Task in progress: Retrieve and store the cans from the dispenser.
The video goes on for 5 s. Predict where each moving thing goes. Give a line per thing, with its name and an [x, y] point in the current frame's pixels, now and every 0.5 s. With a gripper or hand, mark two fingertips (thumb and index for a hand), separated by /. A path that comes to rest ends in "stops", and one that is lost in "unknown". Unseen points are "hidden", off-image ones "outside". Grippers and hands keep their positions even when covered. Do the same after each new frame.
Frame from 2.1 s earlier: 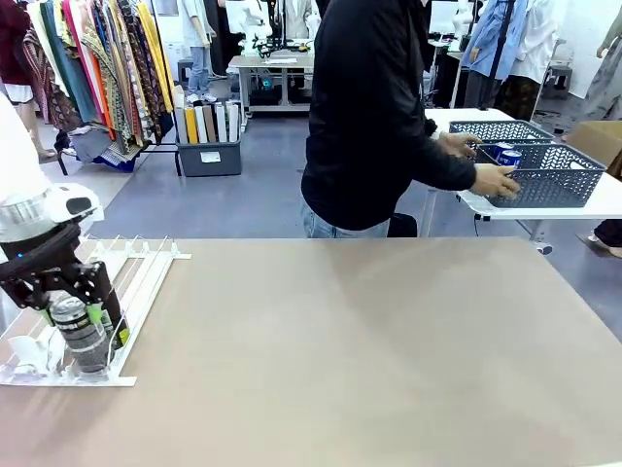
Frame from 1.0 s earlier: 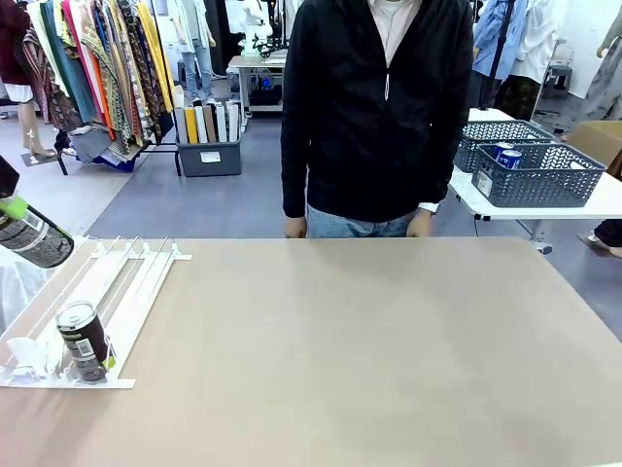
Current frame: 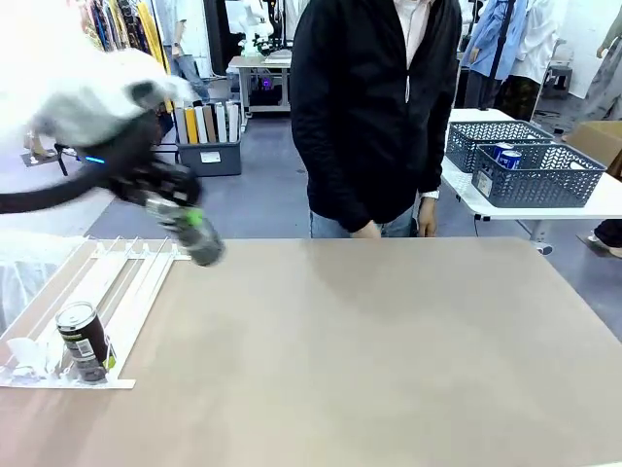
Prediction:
black drink can: [187, 230] [321, 282] [332, 289] [329, 293] [328, 297] [328, 297] [328, 297] [328, 297] [328, 297] [328, 297] [348, 288]
gray perforated plastic basket: [499, 145] [499, 145] [507, 127] [543, 114] [563, 160] [523, 220] [484, 279] stops
hand on the left: [381, 241]/[377, 252] [457, 172]/[456, 183] [480, 127]/[485, 138] [499, 115]/[509, 130] [490, 147]/[497, 166] [426, 183]/[428, 196] [363, 218]/[359, 227] [322, 243]/[315, 253] [331, 240]/[325, 250] [352, 227]/[346, 242] [363, 258]/[353, 276]
hand on the right: [421, 233]/[427, 240] outside outside [486, 105]/[498, 98] [510, 131]/[527, 124] [477, 170]/[493, 168] [444, 210]/[459, 211] [427, 228]/[432, 237] [424, 229]/[430, 238] [419, 229]/[425, 239] [406, 232]/[413, 242]
robot's left gripper: [210, 225]/[179, 221] [333, 276]/[308, 265] [344, 287]/[322, 274] [343, 286]/[320, 272] [349, 285]/[316, 264] [349, 263]/[312, 245] [250, 190]/[217, 201] [78, 181]/[78, 221] [40, 199]/[49, 241] [45, 196]/[53, 238] [57, 219]/[53, 255]

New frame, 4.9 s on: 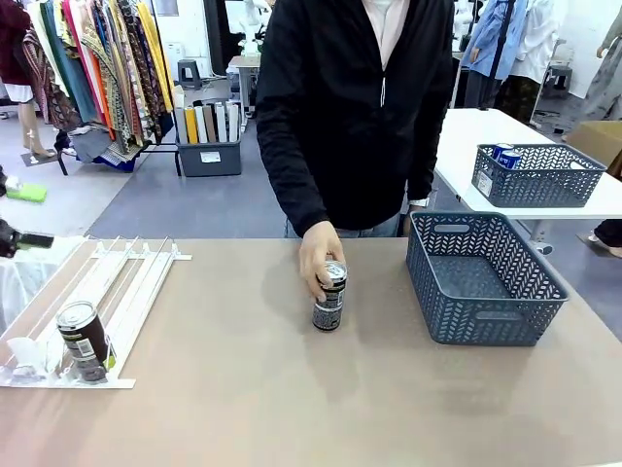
black drink can: [328, 296] [428, 255] [468, 244] stops
black drink can: [86, 341] [86, 341] [86, 341] [86, 341] [86, 341] [86, 341] [86, 341] [85, 342] [69, 319] [50, 290] [37, 279]
hand on the left: [344, 266]/[330, 285] [439, 230]/[444, 241] [470, 213]/[475, 227] [427, 218]/[426, 234] [365, 231]/[361, 243] [315, 242]/[308, 251] [323, 244]/[316, 254] [297, 247]/[290, 257] [280, 251]/[273, 260] [269, 254]/[262, 263] [276, 253]/[270, 262]
hand on the right: [406, 233]/[413, 242] [406, 232]/[411, 242] [406, 232]/[411, 241] [410, 232]/[415, 241] [415, 231]/[421, 240] [420, 230]/[426, 239] [419, 230]/[425, 239] [403, 234]/[408, 243] [391, 236]/[396, 246] [382, 239]/[388, 249] [389, 238]/[394, 248]
robot's left gripper: [48, 203]/[53, 243] [82, 271]/[38, 283] [56, 296]/outside [62, 293]/outside [89, 309]/[31, 311] [108, 316]/[53, 322] [110, 326]/[56, 331] [103, 330]/[64, 333] [99, 329]/[63, 331] [74, 288]/[33, 288] [45, 261]/outside

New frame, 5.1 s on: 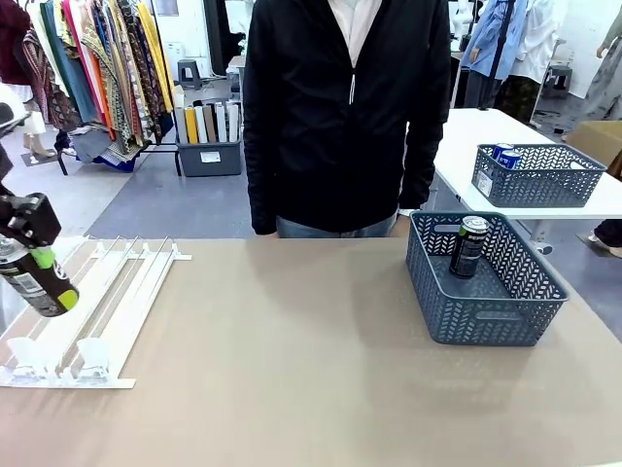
black drink can: [35, 277] [42, 280] [226, 245] [264, 265] [301, 284] [308, 290] [309, 293] [341, 274] [381, 250] [422, 226] [430, 229]
hand on the left: [279, 252]/[272, 262] [287, 250]/[280, 260] [288, 250]/[281, 260] outside outside outside outside outside outside [447, 197]/[441, 217] [395, 214]/[389, 229]
robot's left gripper: [48, 263]/[3, 263] [57, 268]/[13, 267] [232, 238]/[200, 233] [324, 270]/[299, 260] [322, 283]/[298, 272] [326, 284]/[296, 270] [329, 276]/[292, 260] [300, 249]/[255, 246] [112, 218]/[81, 251] [21, 217]/[26, 265] [24, 212]/[25, 259]

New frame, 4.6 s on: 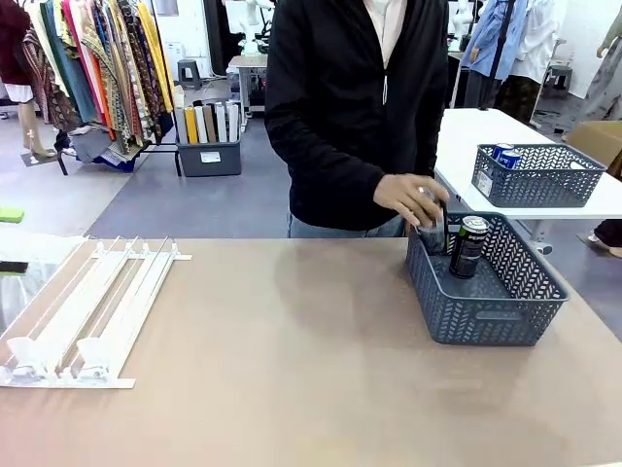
black drink can: [468, 247] [468, 247] [468, 247] [468, 247] [468, 247] [459, 224] [460, 182] [469, 126] [476, 145] stops
black drink can: [430, 221] [430, 231] [431, 241] [431, 241] [431, 241] [425, 225] [439, 186] [467, 132] [478, 150] stops
gray perforated plastic basket: [484, 279] [484, 279] [484, 279] [484, 279] [484, 279] [476, 255] [480, 202] [493, 130] [495, 146] stops
hand on the left: [447, 197]/[441, 217] [382, 218]/[376, 232] [317, 238]/[310, 247] [335, 229]/[328, 238] [374, 207]/[367, 216] [398, 197]/[399, 222] [430, 166]/[435, 191] [468, 121]/[473, 136] [473, 136]/[476, 146] [362, 226]/[359, 237] [270, 247]/[262, 258]
hand on the right: outside outside [430, 230]/[435, 239] [445, 222]/[454, 230] [476, 204]/[495, 209] [460, 190]/[474, 192] [448, 157]/[460, 155] [440, 113]/[450, 104] [442, 126]/[452, 123] [388, 216]/[394, 219] [384, 236]/[392, 242]

